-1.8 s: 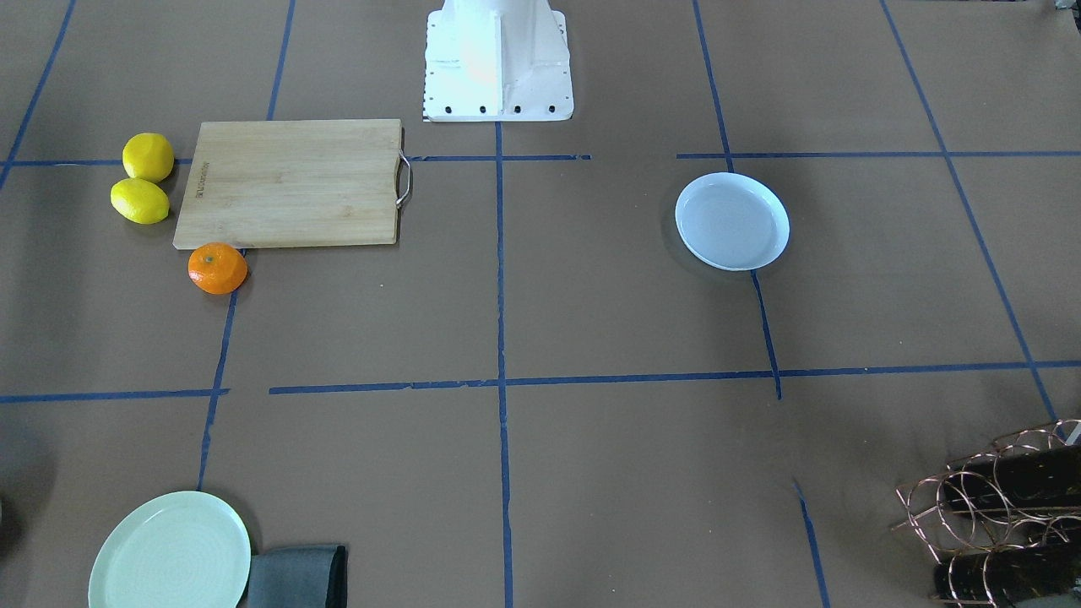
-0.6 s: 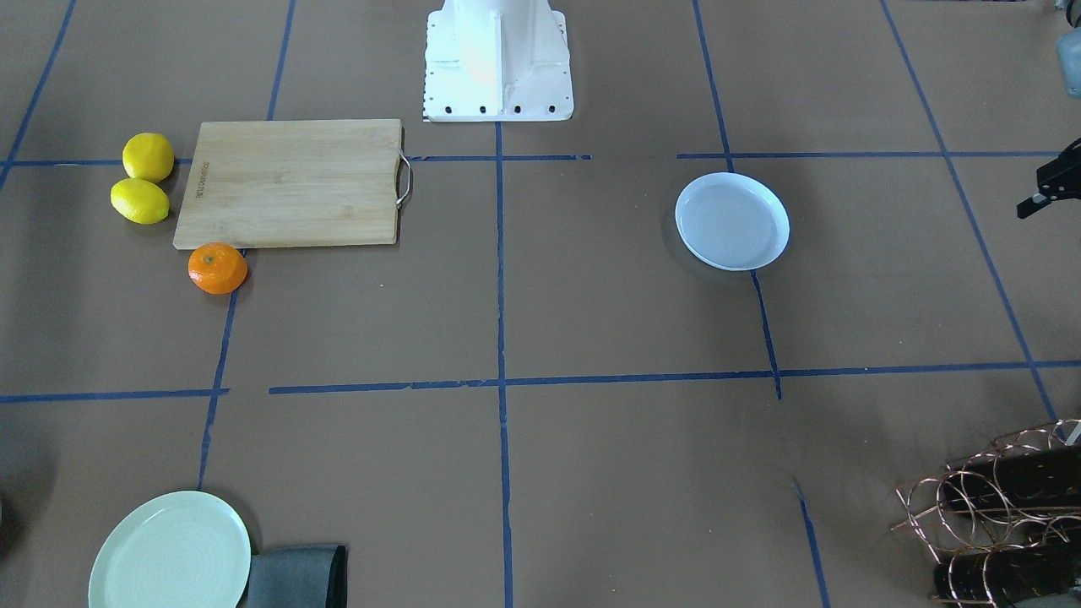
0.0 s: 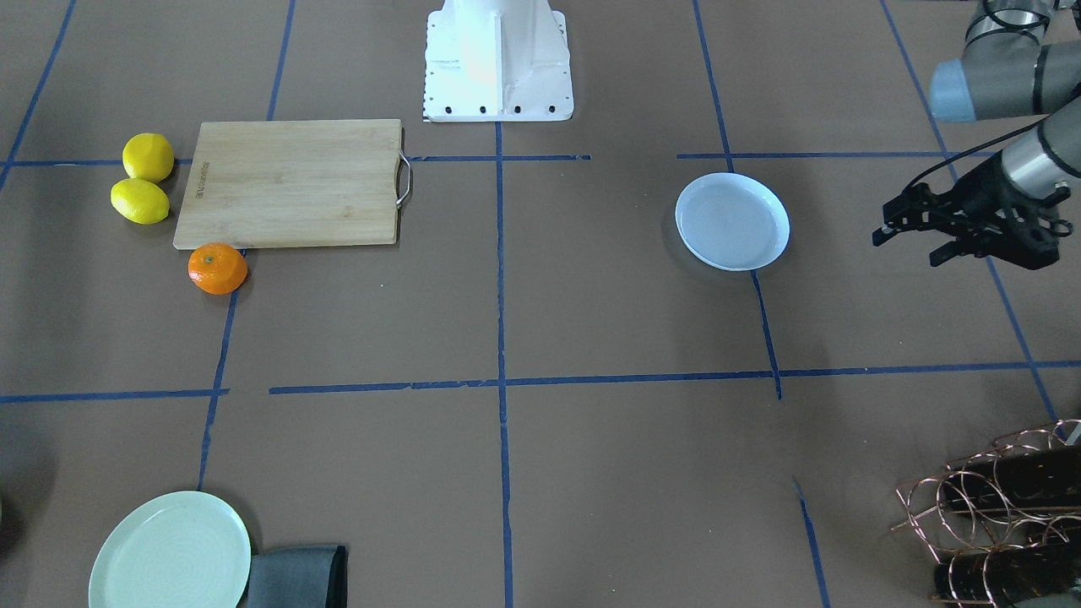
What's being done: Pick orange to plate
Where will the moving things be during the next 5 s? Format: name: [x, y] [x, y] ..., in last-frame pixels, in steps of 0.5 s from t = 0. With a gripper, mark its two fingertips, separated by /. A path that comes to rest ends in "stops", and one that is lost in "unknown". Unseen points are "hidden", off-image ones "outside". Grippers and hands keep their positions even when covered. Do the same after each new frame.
pale blue plate: [731, 221] [731, 221] [731, 221] [731, 221] [731, 221] [721, 222] [699, 225] [642, 229] [565, 252] [500, 271] [490, 267]
robot's left gripper: [931, 261]/[878, 241] [855, 268]/[804, 258] [822, 254]/[772, 245] [812, 245]/[768, 236] [802, 240]/[764, 232] [790, 238]/[767, 232] [759, 224]/[758, 223] [705, 223]/[705, 223] [602, 245]/[602, 245] [555, 256]/[554, 256] [556, 253]/[548, 253]

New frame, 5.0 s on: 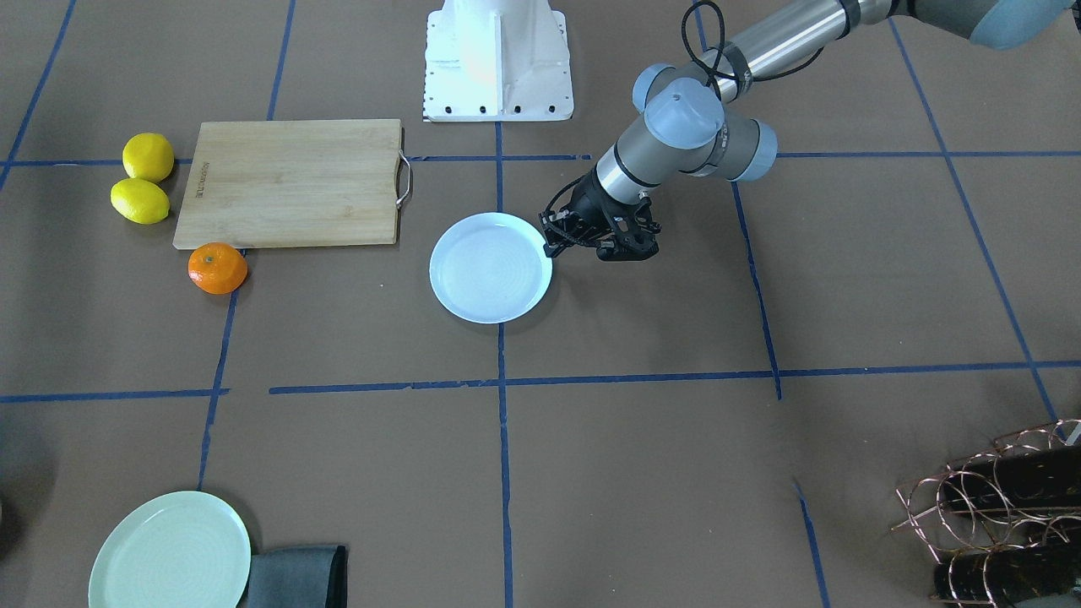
orange: [216, 267] [216, 267] [216, 267] [216, 267] [216, 267] [219, 266] [222, 266] [253, 263] [395, 252] [480, 261] [488, 264]
robot's left gripper: [553, 254]/[548, 254] [640, 239]/[603, 232] [766, 239]/[726, 227] [791, 240]/[748, 226] [793, 241]/[749, 226] [795, 241]/[749, 226] [795, 241]/[749, 226] [794, 235]/[748, 219] [819, 218]/[772, 201] [829, 216]/[784, 198] [829, 216]/[784, 198]
robot's right gripper: outside [38, 209]/outside [192, 242]/[129, 250] [228, 258]/[167, 262] [244, 262]/[183, 266] [253, 270]/[192, 274] [251, 279]/[196, 282] [263, 275]/[215, 278] [425, 266]/[379, 267] [525, 283]/[479, 280] [525, 286]/[480, 282]

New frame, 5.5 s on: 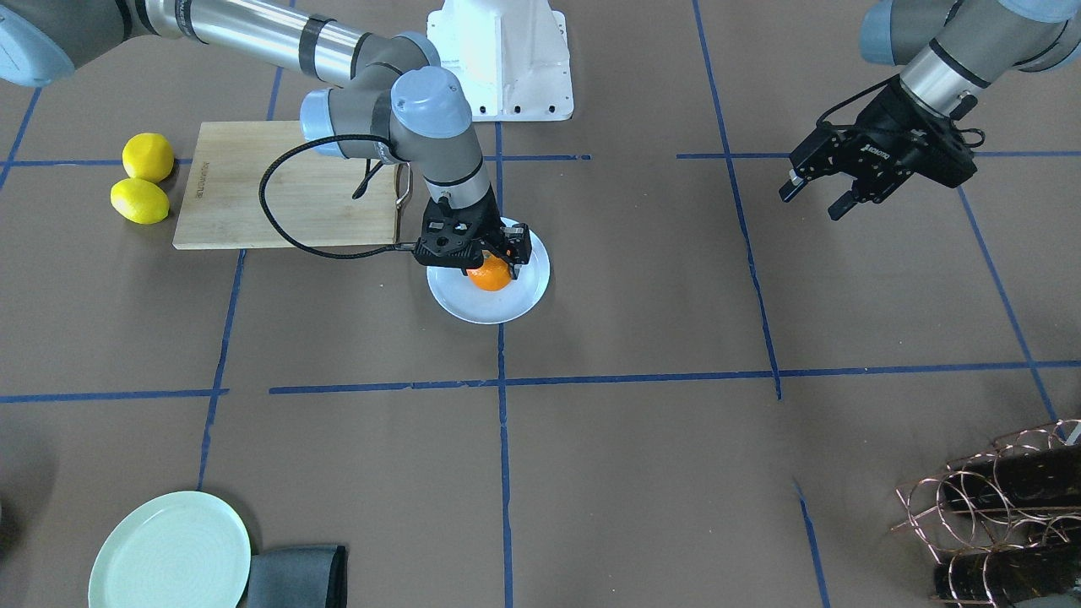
robot's left gripper: [829, 216]/[784, 199] [828, 217]/[783, 199] [828, 218]/[782, 200] [836, 218]/[789, 199] [915, 243]/[863, 222] [1040, 259]/[982, 235] outside outside outside outside outside
robot's right gripper: [520, 287]/[476, 282] [517, 288]/[473, 284] [523, 286]/[467, 281] [483, 269]/[425, 265] [274, 259]/[216, 260] outside outside outside outside outside outside

